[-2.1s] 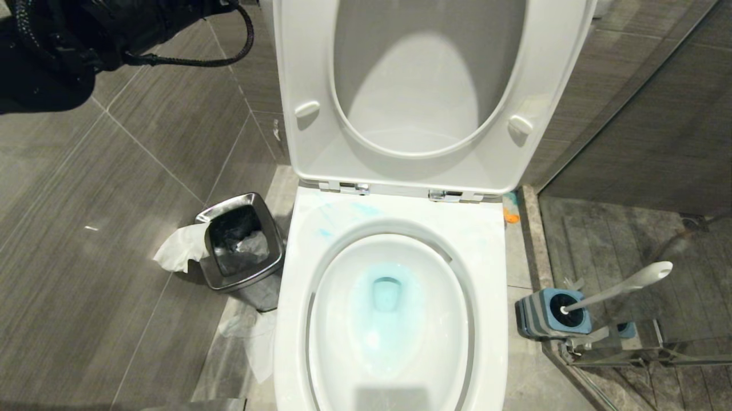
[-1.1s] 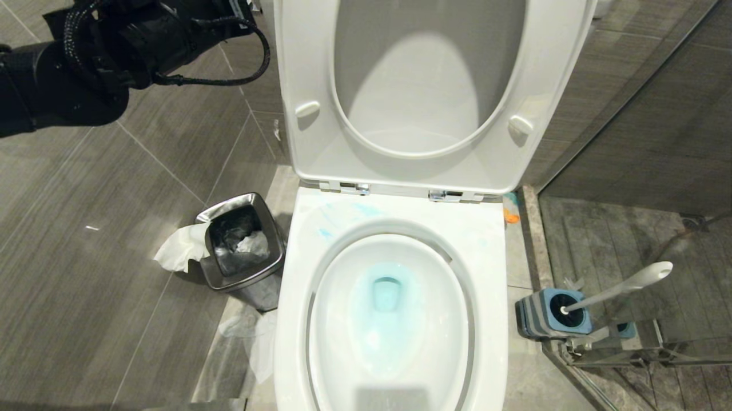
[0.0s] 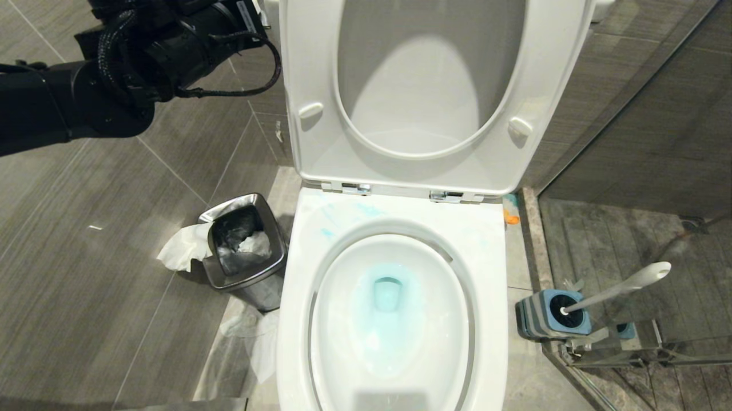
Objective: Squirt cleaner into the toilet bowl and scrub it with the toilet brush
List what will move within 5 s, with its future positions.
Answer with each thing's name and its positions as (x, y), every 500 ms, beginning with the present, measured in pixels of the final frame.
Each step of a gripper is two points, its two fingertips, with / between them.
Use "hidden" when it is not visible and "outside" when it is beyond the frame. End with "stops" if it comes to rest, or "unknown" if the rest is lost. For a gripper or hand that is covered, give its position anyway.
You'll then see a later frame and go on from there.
robot's left gripper: (279, 31)/(280, 31) (284, 41)/(285, 41) (284, 41)/(285, 41) (282, 37)/(284, 37) (279, 34)/(280, 33) (277, 29)/(278, 29) (271, 18)/(272, 18) outside outside outside outside

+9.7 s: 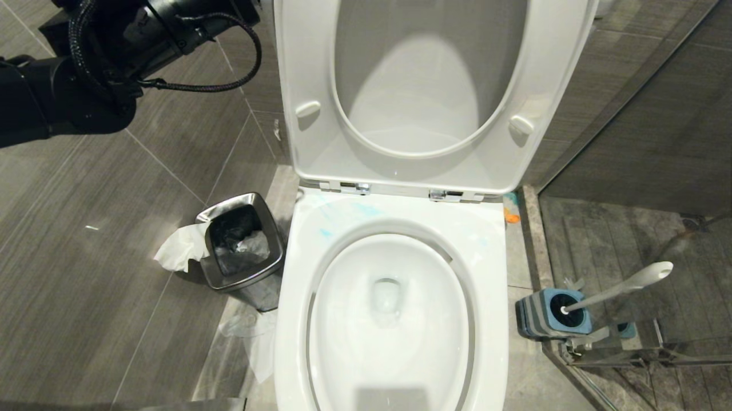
white toilet lid: (428, 75) (432, 73) (435, 72) (437, 72) (445, 76) (457, 85) (468, 94) (458, 121) (439, 155) (421, 188) (411, 207)
white toilet seat ring: (427, 87) (431, 85) (433, 85) (436, 85) (444, 110) (456, 155) (468, 200) (456, 226) (436, 244) (416, 262) (406, 267)
chrome flush lever: hidden hidden (250, 2) hidden hidden hidden (250, 2) (259, 20) (270, 44) (281, 68) (291, 90)
robot's left gripper: outside outside outside outside (298, 12)/(298, 11) (273, 44)/(273, 43) (206, 133)/(206, 131) (146, 124)/(145, 123) (146, 142)/(146, 140) (131, 144)/(131, 142) (125, 135)/(125, 134)

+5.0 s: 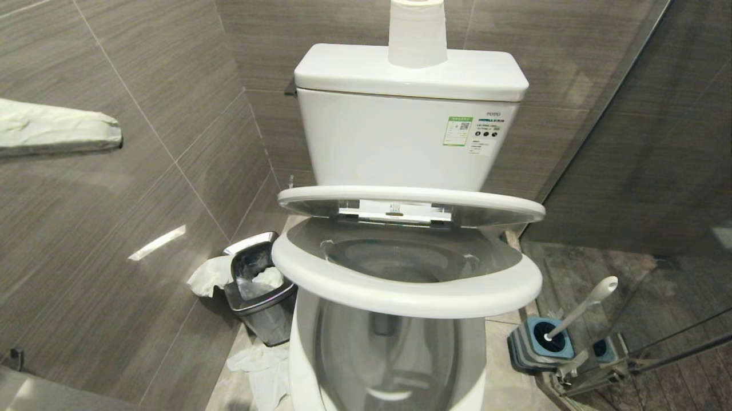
white toilet lid: (411, 207) (411, 216) (411, 226) (411, 240) (408, 266) (403, 306) (400, 324) (398, 329) (396, 332) (394, 330) (392, 327)
white toilet seat ring: (406, 267) (405, 280) (405, 292) (404, 302) (402, 312) (400, 325) (397, 333) (397, 334) hidden hidden hidden
robot's left gripper: (125, 135)/(125, 134) (197, 150)/(198, 150) (292, 138)/(293, 139) (317, 187)/(318, 187) (313, 246)/(314, 247) (314, 275)/(315, 275) (317, 284)/(318, 285) (319, 286)/(320, 286) (324, 292)/(326, 293) (329, 292)/(331, 292) (330, 296)/(332, 296)

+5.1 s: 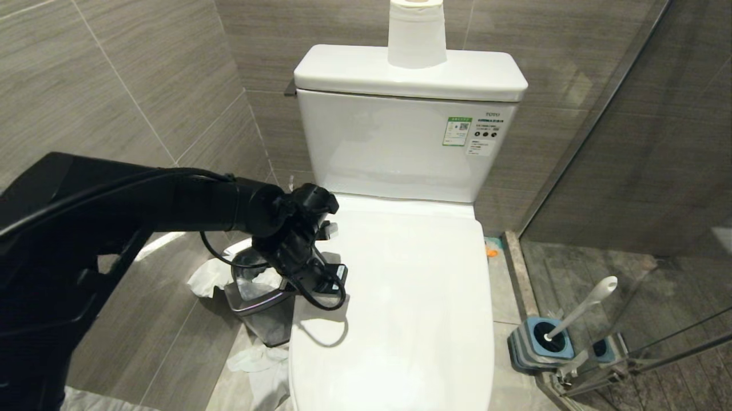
robot's left gripper: (331, 297)/(332, 297) (332, 294)/(333, 294) (323, 276)/(324, 275) (283, 251)/(285, 251) (232, 188)/(234, 188) (172, 118)/(174, 118) outside outside stops

